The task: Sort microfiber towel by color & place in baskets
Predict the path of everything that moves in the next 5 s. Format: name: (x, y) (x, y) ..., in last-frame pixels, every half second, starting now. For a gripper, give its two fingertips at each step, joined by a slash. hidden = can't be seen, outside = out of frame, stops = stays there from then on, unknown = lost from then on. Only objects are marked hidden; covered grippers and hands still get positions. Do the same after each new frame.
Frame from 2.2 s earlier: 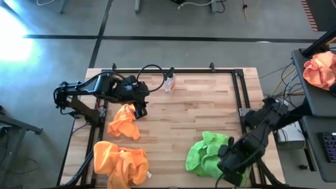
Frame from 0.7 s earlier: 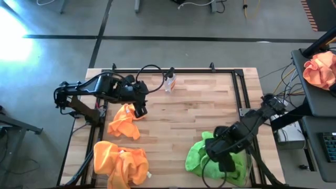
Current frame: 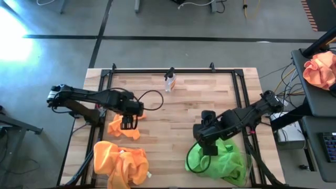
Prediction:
orange microfiber towel: (125, 121) (125, 121) (125, 121) (125, 122) (125, 123) (131, 124) (137, 122) (143, 124) (129, 139) (120, 154) (118, 159)
robot's left gripper: (133, 109)/(132, 117) (128, 118)/(128, 124) (127, 119)/(128, 124) (123, 118)/(126, 124) (121, 121)/(124, 126) (127, 124)/(128, 125) (135, 124)/(135, 124) (142, 117)/(142, 117) (125, 139)/(125, 139) (113, 155)/(113, 155) (110, 160)/(111, 165)
robot's right gripper: (202, 140)/(201, 131) (196, 132)/(197, 124) (195, 132)/(196, 124) (196, 134)/(197, 126) stops

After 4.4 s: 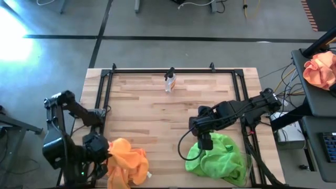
orange microfiber towel: (120, 153) (118, 158) (117, 163) stops
robot's left gripper: (113, 153)/(113, 153) (110, 159)/(111, 163) (115, 151)/(117, 160) (131, 123)/(134, 132) (130, 105)/(135, 113) (122, 96)/(128, 104) (116, 92)/(120, 98) (114, 96)/(115, 102) (107, 98)/(104, 103) (104, 108)/(100, 113) (94, 123)/(87, 128)
robot's right gripper: (198, 136)/(198, 128) (196, 136)/(198, 128) (196, 136)/(198, 128) (186, 137)/(187, 129) (176, 136)/(176, 127) (188, 128)/(186, 118) (196, 111)/(196, 101) (200, 99)/(203, 91) stops

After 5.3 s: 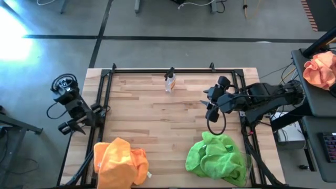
robot's left gripper: (93, 130)/(86, 134) (99, 136)/(92, 141) (102, 139)/(95, 143) (101, 142)/(94, 146) stops
robot's right gripper: (200, 100)/(203, 92) (200, 101)/(203, 93) (200, 101)/(203, 93) (200, 102)/(203, 94) (200, 102)/(203, 94) (201, 99)/(204, 90) (212, 99)/(214, 92) (211, 106)/(212, 99) (210, 114)/(209, 107) (209, 115)/(209, 109) (213, 114)/(212, 107)

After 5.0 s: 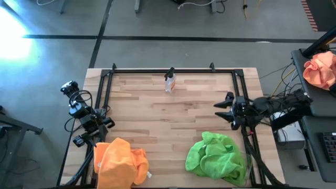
robot's left gripper: (103, 143)/(96, 147) (103, 143)/(96, 147) (104, 143)/(97, 148) (105, 144)/(98, 149) (105, 145)/(98, 149) (110, 147)/(104, 152) (118, 141)/(113, 147) stops

